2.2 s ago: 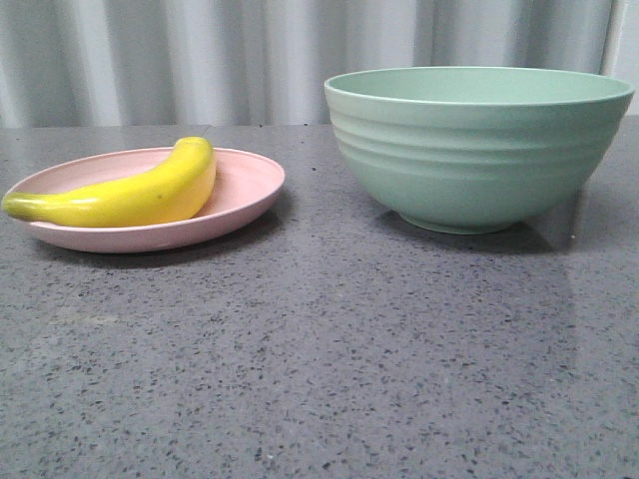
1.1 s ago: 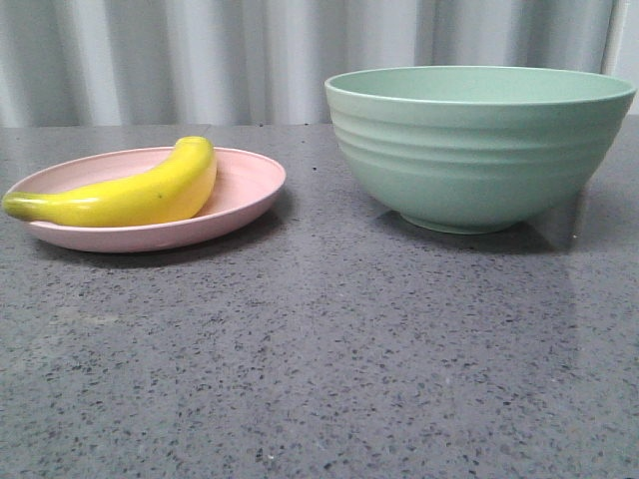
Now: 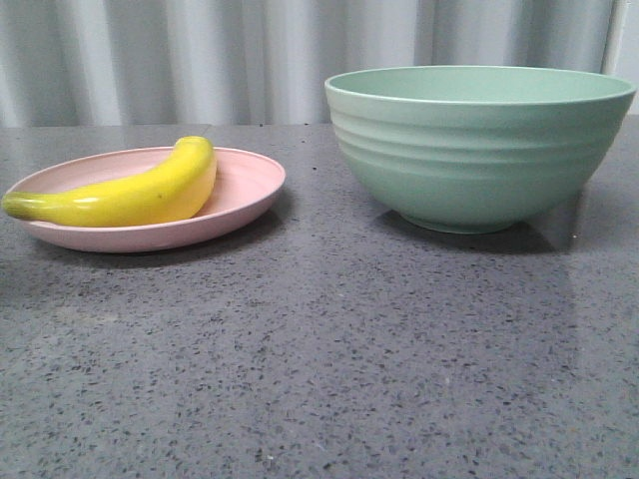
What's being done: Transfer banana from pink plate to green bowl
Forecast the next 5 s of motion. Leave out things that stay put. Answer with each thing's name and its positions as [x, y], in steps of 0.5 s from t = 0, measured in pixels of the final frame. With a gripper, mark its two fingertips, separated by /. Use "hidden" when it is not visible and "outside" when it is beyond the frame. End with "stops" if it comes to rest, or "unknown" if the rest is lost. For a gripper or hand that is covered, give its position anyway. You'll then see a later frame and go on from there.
yellow banana: [130, 194] [130, 194] [130, 194] [117, 195] [105, 137] [160, 99] [193, 97] [215, 96] [219, 97] [319, 42] [466, 35]
left gripper: outside [127, 87]/[46, 87] [180, 203]/[105, 186] [169, 219]/[113, 193] [160, 163]/[105, 134] [223, 135]/[163, 102] [259, 132]/[196, 99] [283, 128]/[219, 96] [291, 122]/[226, 93] outside outside
right gripper: outside outside outside outside outside outside outside [366, 63]/[292, 10] [361, 67]/[296, 24] [423, 30]/[375, 2] outside

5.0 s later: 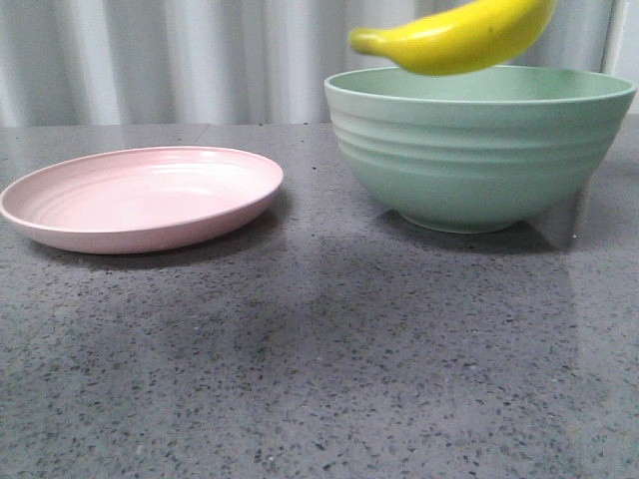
yellow banana: [466, 35] [452, 68] [439, 102] [433, 123] stops

